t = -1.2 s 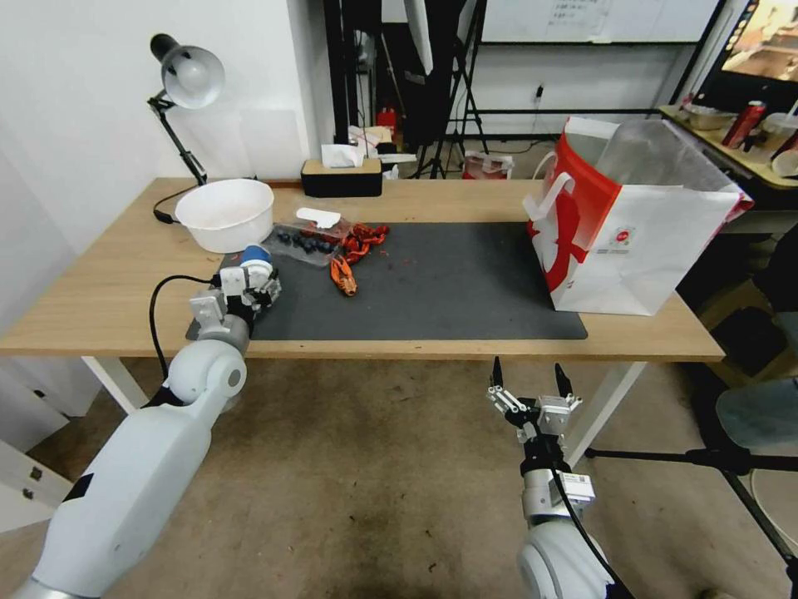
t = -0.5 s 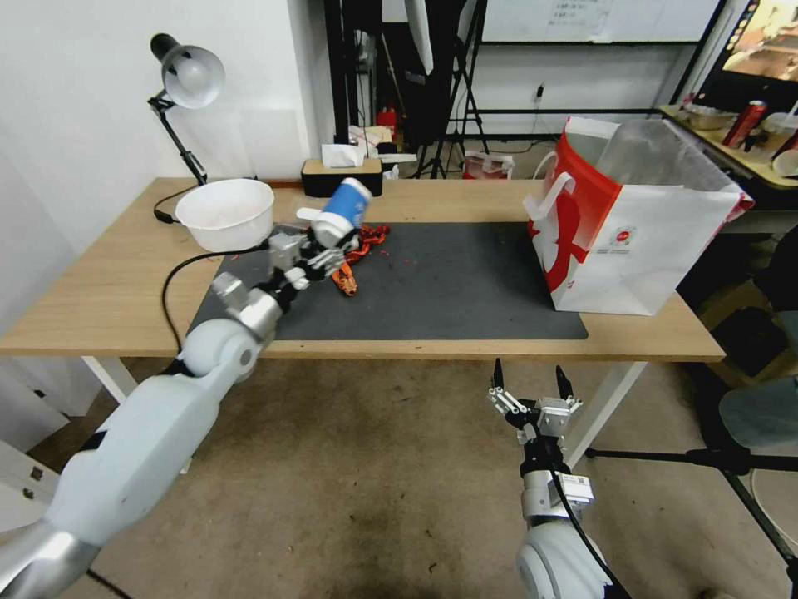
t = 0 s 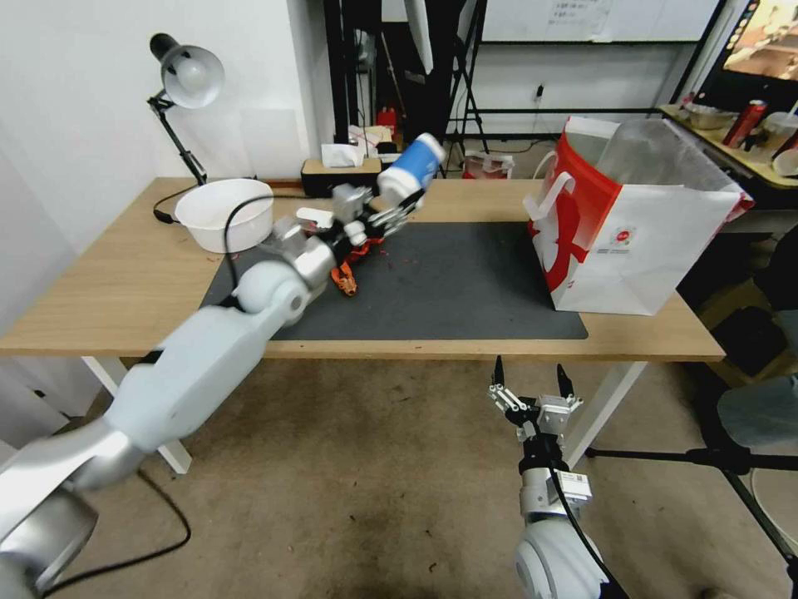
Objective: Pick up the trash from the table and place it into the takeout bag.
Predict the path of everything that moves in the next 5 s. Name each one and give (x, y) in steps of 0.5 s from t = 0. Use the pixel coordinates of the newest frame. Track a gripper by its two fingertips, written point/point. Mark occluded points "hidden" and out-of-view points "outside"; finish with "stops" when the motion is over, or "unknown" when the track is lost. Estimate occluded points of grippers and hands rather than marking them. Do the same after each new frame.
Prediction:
blue and white paper cup: (411, 168) (515, 136) (596, 110) (645, 95) hidden hidden hidden hidden hidden hidden hidden
robot's left gripper: (402, 174)/(427, 188) (508, 139)/(535, 158) (574, 110)/(604, 131) (628, 103)/(660, 126) (596, 119)/(639, 151) (610, 105)/(663, 138) (514, 122)/(562, 144) (431, 148)/(475, 163) (343, 174)/(386, 184) (287, 214)/(331, 220) (254, 235)/(302, 240)

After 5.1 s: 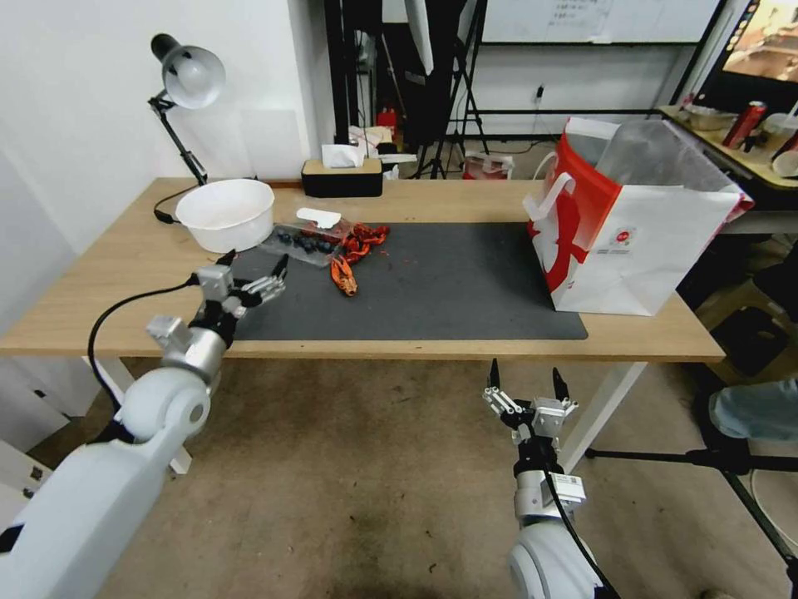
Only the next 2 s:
robot's left gripper: (245, 240)/(294, 245) (209, 286)/(262, 288) (184, 311)/(239, 309) (175, 340)/(231, 338) (182, 353)/(237, 353)

